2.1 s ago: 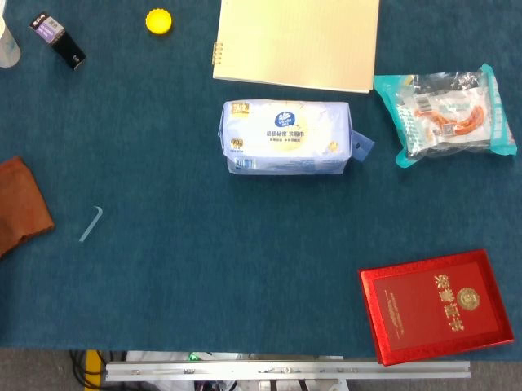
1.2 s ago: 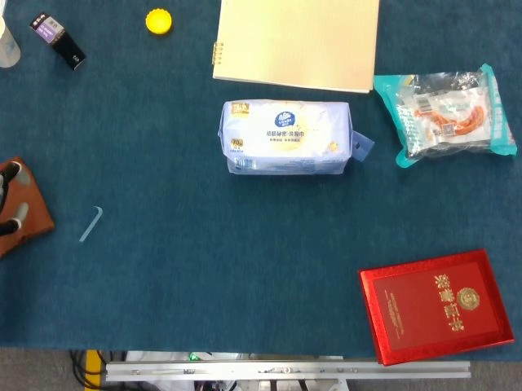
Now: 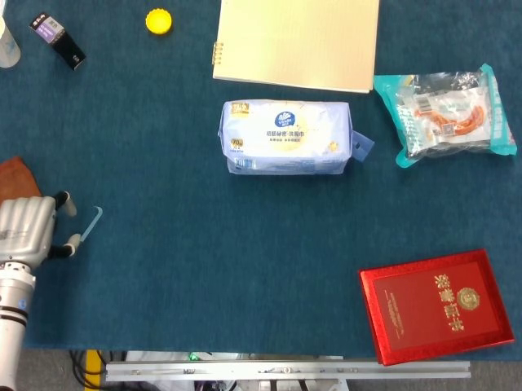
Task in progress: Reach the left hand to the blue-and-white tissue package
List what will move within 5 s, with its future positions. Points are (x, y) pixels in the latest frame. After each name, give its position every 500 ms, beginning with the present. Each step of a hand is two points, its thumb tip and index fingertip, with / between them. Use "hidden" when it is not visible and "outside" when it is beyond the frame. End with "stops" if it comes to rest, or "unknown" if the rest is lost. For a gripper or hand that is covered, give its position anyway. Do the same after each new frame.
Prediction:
light blue sticky note strip: (92, 224) (92, 224) (92, 224) (92, 224) (92, 224) (92, 224) (92, 224) (91, 223) (92, 217) (105, 176) (152, 144)
silver five-fingered robot hand: (78, 236)/(73, 214) (91, 238)/(81, 218) (93, 236)/(82, 217) (94, 239)/(84, 221) (92, 238)/(86, 223) (93, 234)/(89, 223) (93, 229)/(91, 223) (91, 226)/(90, 221) (89, 219)/(88, 214) (101, 180)/(101, 174) (146, 147)/(147, 140)

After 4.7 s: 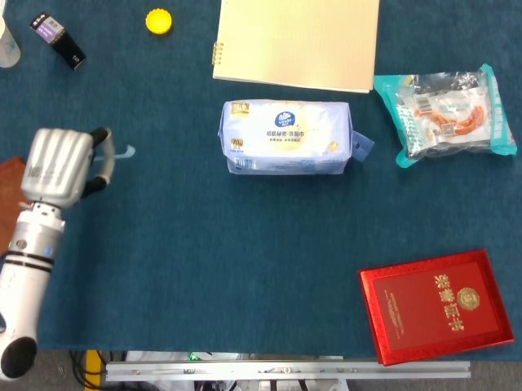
light blue sticky note strip: (115, 156) (176, 136) (208, 128) (228, 124) (235, 125) (237, 130) (238, 135) stops
silver five-fingered robot hand: (110, 160)/(110, 153) (170, 139)/(172, 132) (202, 132)/(205, 124) (223, 127)/(226, 120) (228, 130)/(233, 121) (230, 136)/(237, 126) (232, 141)/(240, 129) (236, 148)/(246, 134) (242, 154)/(253, 140) (245, 159)/(256, 145) (249, 158)/(260, 144)

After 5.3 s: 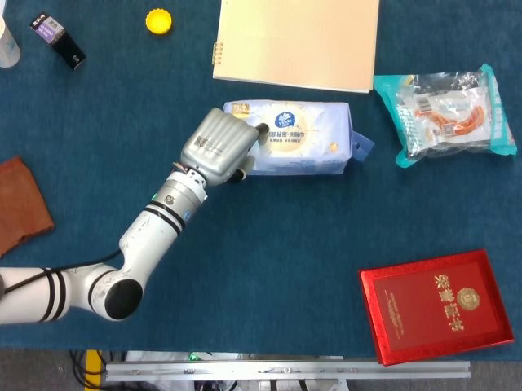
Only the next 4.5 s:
silver five-fingered robot hand: (251, 157)/(262, 143) (245, 153)/(254, 138) (237, 153)/(245, 139) (244, 156)/(254, 142) (249, 156)/(259, 143) (250, 157)/(260, 145) (248, 159)/(258, 146) (243, 151)/(253, 136) (213, 139)/(224, 120) (97, 138)/(101, 102)

